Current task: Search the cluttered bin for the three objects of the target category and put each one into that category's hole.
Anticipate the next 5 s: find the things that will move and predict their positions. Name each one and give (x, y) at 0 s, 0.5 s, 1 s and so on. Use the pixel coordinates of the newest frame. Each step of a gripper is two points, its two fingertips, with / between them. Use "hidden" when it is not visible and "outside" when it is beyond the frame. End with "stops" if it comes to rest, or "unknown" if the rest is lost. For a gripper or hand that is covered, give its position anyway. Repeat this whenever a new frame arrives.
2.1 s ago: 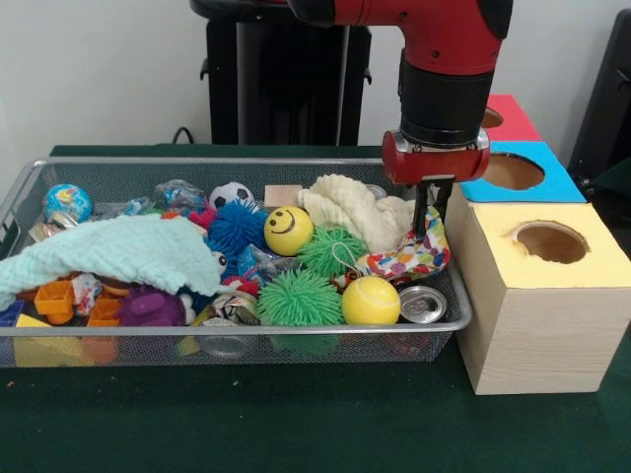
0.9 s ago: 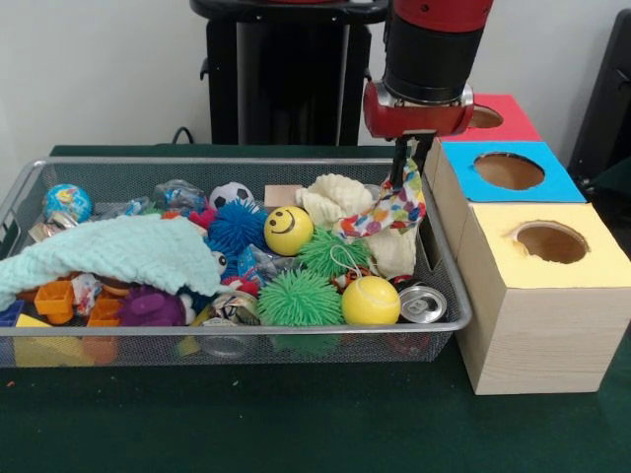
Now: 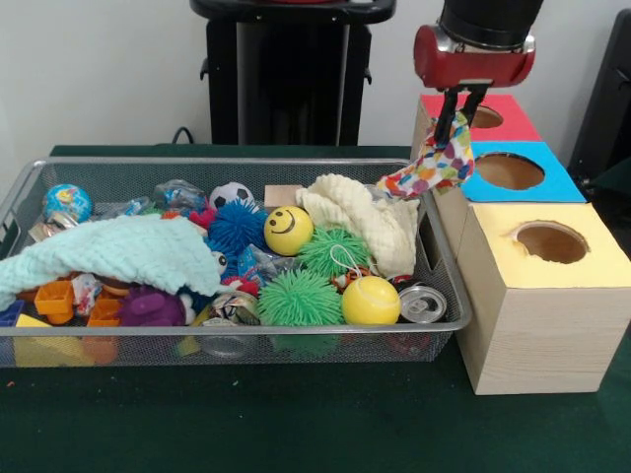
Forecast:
multicolored polka-dot cloth: (435, 164) (463, 132) (511, 137) (541, 156) (553, 182) (574, 190) (595, 206) (593, 217) (568, 231) (561, 240) (553, 245)
gripper: (448, 141)/(448, 141) (476, 110)/(476, 110) (518, 111)/(518, 111) (553, 135)/(553, 135) (560, 173)/(560, 173) (576, 193)/(576, 193) (600, 209)/(600, 209) (602, 216)/(602, 216) (574, 222)/(574, 222) (570, 234)/(570, 234) (565, 255)/(565, 255)

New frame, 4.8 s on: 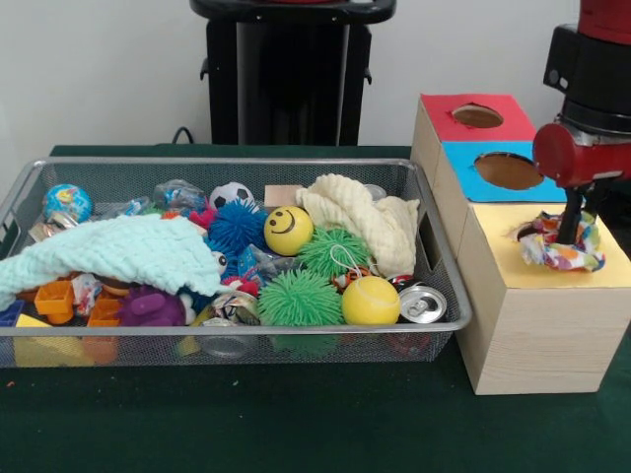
multicolored polka-dot cloth: (562, 244) (545, 245) (532, 247) (534, 252) stops
gripper: (572, 245)/(572, 245) (552, 263)/(552, 263) (521, 275)/(521, 275) (522, 280)/(522, 280) (524, 284)/(524, 284) (526, 287)/(526, 287) (543, 288)/(525, 291) (544, 290)/(526, 293) (534, 292)/(531, 293) (527, 294)/(527, 294) (528, 293)/(528, 294)

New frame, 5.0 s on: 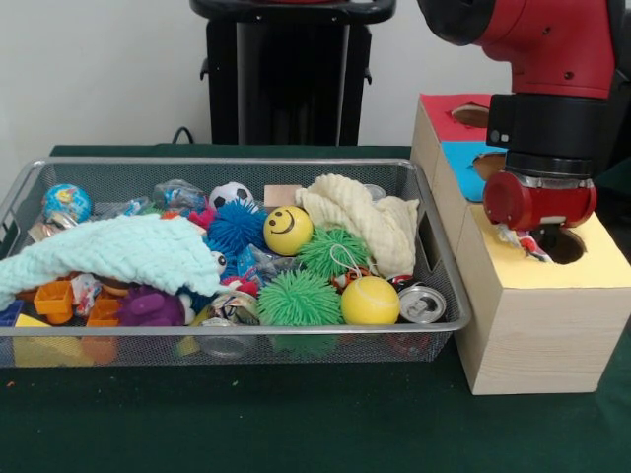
multicolored polka-dot cloth: (534, 256) (538, 254) (536, 249) (535, 247) (535, 249) (535, 247) (536, 233) (537, 217) hidden hidden hidden
gripper: (528, 293)/(528, 294) (549, 291)/(528, 293) (544, 287)/(522, 290) (542, 268)/(519, 270) (550, 250)/(526, 252) (550, 249)/(525, 251) (550, 243)/(525, 245) (552, 213)/(527, 215) (538, 191)/(504, 192) (519, 183)/(483, 183) (502, 187)/(465, 187)

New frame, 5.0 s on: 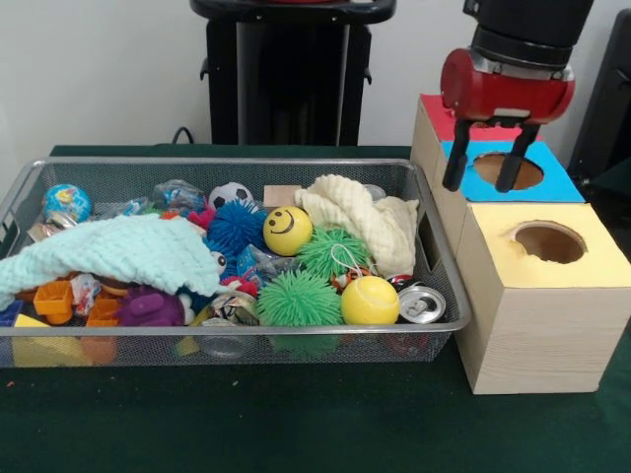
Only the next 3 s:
gripper: (498, 189)/(461, 188) (422, 206)/(383, 205) (331, 216)/(290, 215) (276, 221)/(236, 221) (226, 231)/(187, 234) (198, 248)/(161, 256) (204, 281)/(168, 293)

